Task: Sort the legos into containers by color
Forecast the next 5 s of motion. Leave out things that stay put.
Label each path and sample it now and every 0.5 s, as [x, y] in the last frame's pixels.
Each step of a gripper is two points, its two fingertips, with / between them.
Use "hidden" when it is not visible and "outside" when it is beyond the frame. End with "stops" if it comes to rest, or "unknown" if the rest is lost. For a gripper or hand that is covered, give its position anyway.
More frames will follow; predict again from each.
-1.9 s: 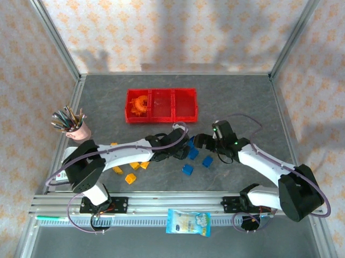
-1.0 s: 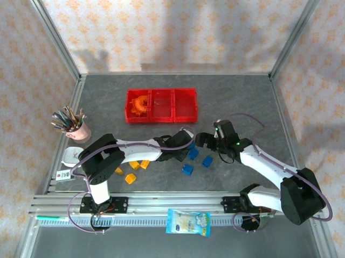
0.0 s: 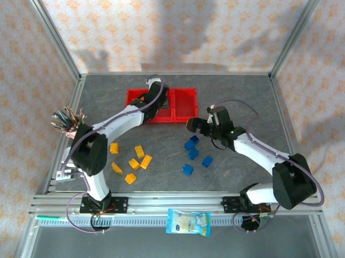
blue lego brick: [190, 145] [190, 145] [190, 145] hidden hidden hidden hidden hidden hidden hidden [165, 99]
robot's left gripper: [157, 98]/[162, 97] [159, 96]/[164, 95] [157, 92]/[167, 91] [173, 119]/[184, 121] [183, 140]/[194, 146] [186, 139]/[195, 144] [185, 139]/[189, 141] [176, 132]/[181, 133] [162, 104]/[167, 104] [160, 93]/[164, 92] [158, 92]/[168, 90]
robot's right gripper: [189, 124]/[205, 128] [190, 122]/[205, 126] [191, 120]/[207, 124] [205, 132]/[220, 138] [208, 138]/[223, 145] [208, 137]/[223, 144] [208, 137]/[223, 144] [205, 133]/[219, 139] [189, 127]/[205, 130] [187, 121]/[203, 124] [188, 118]/[204, 122]

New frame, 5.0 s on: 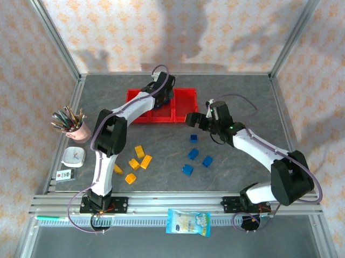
dark blue lego brick: [194, 138] [194, 138] [194, 138] hidden hidden hidden hidden hidden [166, 108] stops
robot's left gripper: [158, 92]/[167, 90] [176, 111]/[188, 111] [181, 132]/[195, 134] [186, 135]/[198, 136] [189, 134]/[195, 135] [185, 126]/[190, 126] [163, 102]/[168, 102] [158, 100]/[166, 99] [158, 104]/[169, 103] [180, 134]/[191, 138] [187, 146]/[198, 151]
robot's right gripper: [188, 118]/[204, 122] [199, 124]/[215, 129] [205, 135]/[221, 141] [207, 135]/[222, 141] [207, 135]/[222, 141] [204, 134]/[219, 139] [188, 129]/[204, 132] [187, 125]/[203, 127] [193, 121]/[208, 125] [204, 134]/[221, 140] [208, 140]/[224, 148]

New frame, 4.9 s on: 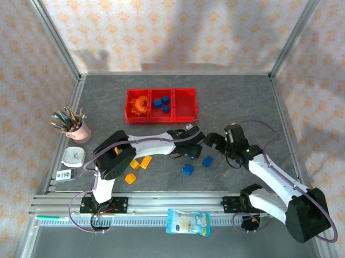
blue lego brick: [193, 154] [194, 154] hidden hidden hidden hidden hidden hidden [158, 111] stops
robot's left gripper: [185, 146]/[196, 151] [191, 147]/[201, 151] [191, 148]/[200, 152] [189, 149]/[200, 154] [192, 152]/[197, 154] [180, 140]/[185, 141] [160, 99]/[164, 99] [157, 98]/[167, 97] [163, 118]/[176, 118] [177, 152]/[192, 154] [180, 165]/[194, 170]
robot's right gripper: [208, 140]/[224, 148] [208, 140]/[223, 147] [208, 139]/[223, 147] [208, 139]/[223, 147] [208, 139]/[224, 147] [205, 137]/[221, 143] [193, 126]/[209, 130] [191, 122]/[208, 126] [196, 128]/[212, 132] [205, 144]/[221, 150] [206, 145]/[222, 152]

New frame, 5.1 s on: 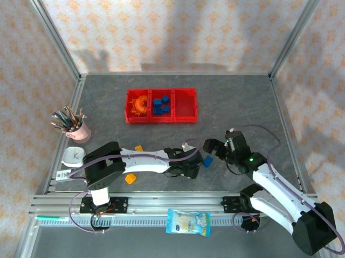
robot's left gripper: [181, 166]/[194, 171] [183, 167]/[191, 170] [172, 139]/[180, 140] [163, 99]/[170, 98] [156, 98]/[168, 97] [172, 109]/[186, 109] [189, 137]/[203, 141] [200, 159]/[212, 166] [204, 160]/[210, 164] [193, 145]/[198, 147] [163, 99]/[168, 98]
robot's right gripper: [206, 145]/[222, 152] [206, 145]/[222, 152] [198, 136]/[212, 141] [190, 125]/[204, 130] [190, 122]/[204, 127] [198, 122]/[213, 128] [211, 141]/[226, 149] [221, 145]/[235, 157] [221, 145]/[236, 158] [215, 137]/[229, 147] [201, 122]/[215, 128]

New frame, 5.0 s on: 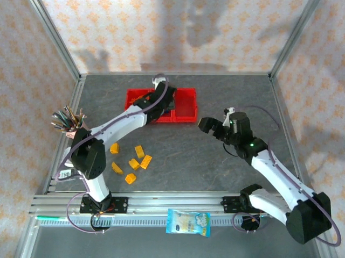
robot's left gripper: [163, 98]/[168, 98] [157, 96]/[165, 95] [146, 91]/[160, 89] [129, 121]/[146, 117] [119, 132]/[137, 124] [115, 133]/[133, 124] [113, 134]/[131, 125] [114, 134]/[132, 125] [123, 130]/[141, 122] [129, 123]/[147, 116] [128, 122]/[146, 115]
robot's right gripper: [201, 122]/[215, 128] [198, 121]/[212, 127] [185, 121]/[202, 122] [162, 144]/[178, 137] [146, 163]/[160, 152] [142, 168]/[155, 153] [141, 167]/[149, 156] [149, 161]/[156, 153] [173, 119]/[183, 116] [181, 97]/[191, 96] [174, 98]/[189, 96]

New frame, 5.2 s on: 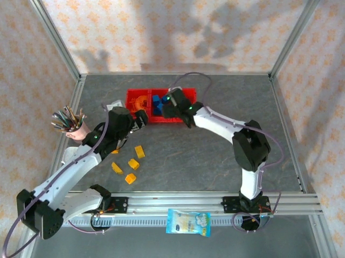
yellow lego brick: [140, 152] [140, 152] hidden hidden hidden hidden hidden hidden [188, 99] stops
robot's left gripper: [124, 122]/[142, 114] [111, 133]/[129, 123] [104, 137]/[121, 125] [102, 137]/[120, 126] [109, 134]/[126, 124] [126, 125]/[143, 117] [130, 120]/[147, 112] [121, 121]/[139, 112] [105, 134]/[123, 122] [100, 140]/[117, 127] [100, 141]/[117, 128]
robot's right gripper: [166, 110]/[182, 106] [143, 141]/[159, 134] [135, 151]/[146, 145] [137, 150]/[143, 147] [153, 133]/[158, 131] [183, 98]/[188, 98] [183, 93]/[193, 94] [164, 110]/[177, 108] [140, 144]/[154, 138] [130, 167]/[142, 158] [131, 165]/[137, 160]

